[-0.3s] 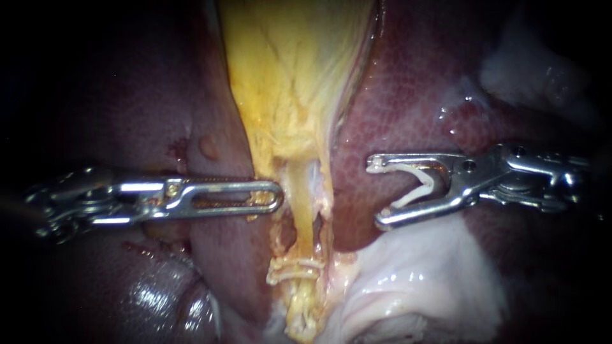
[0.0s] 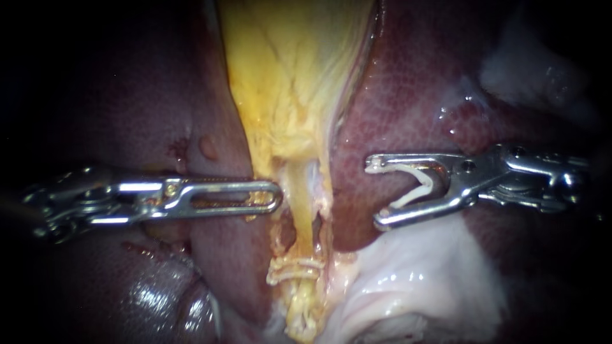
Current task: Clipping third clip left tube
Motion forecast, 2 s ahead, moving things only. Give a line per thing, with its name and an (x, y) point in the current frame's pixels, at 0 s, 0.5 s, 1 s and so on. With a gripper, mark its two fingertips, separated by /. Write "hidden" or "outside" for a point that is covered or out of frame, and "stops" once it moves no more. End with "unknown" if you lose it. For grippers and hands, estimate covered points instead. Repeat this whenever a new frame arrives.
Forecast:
white surgical clip: (407, 185) (357, 215) (328, 227) (300, 240) (283, 247)
yellow gallbladder with duct: (295, 101) (274, 93) stops
left gripper: (282, 196)/(278, 200) (225, 163)/(222, 168) (225, 166)/(222, 170) stops
right gripper: (366, 164)/(376, 222) (319, 194)/(326, 249) (290, 208)/(300, 262) (261, 223)/(273, 275) (243, 231)/(257, 283)

